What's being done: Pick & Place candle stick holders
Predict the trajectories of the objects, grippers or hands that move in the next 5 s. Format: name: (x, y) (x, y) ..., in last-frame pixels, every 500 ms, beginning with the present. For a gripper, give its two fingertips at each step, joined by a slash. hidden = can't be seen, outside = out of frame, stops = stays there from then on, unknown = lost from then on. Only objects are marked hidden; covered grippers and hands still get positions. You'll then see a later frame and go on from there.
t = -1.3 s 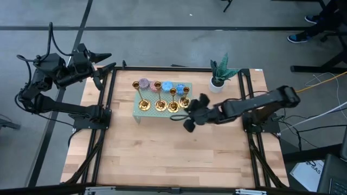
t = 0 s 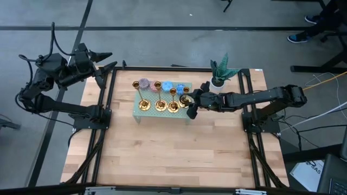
robot's left gripper: (114, 54)/(118, 62) (117, 55)/(121, 62) (117, 55)/(122, 63) (117, 54)/(121, 62) (117, 56)/(121, 63) (114, 60)/(117, 69) (115, 60)/(117, 68) (111, 53)/(114, 60) (124, 68)/(125, 77) (140, 79)/(139, 88) (136, 85)/(135, 95)
robot's right gripper: (183, 101)/(187, 94) (184, 99)/(185, 98) (185, 104)/(186, 103) (186, 110)/(186, 110) (187, 116)/(187, 116) (198, 113)/(198, 112) (207, 111)/(206, 110) (208, 104)/(208, 104) (211, 103)/(211, 103) (215, 101)/(215, 100) (216, 101)/(216, 100)

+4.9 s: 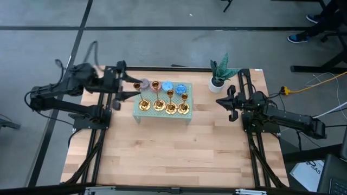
robot's left gripper: (143, 83)/(142, 92) (137, 99)/(135, 107) (138, 102)/(137, 108) (138, 105)/(137, 112) stops
robot's right gripper: (216, 101)/(216, 100) (216, 100)/(216, 99) (216, 96)/(216, 95) (217, 94)/(217, 93) (215, 96)/(215, 95) stops

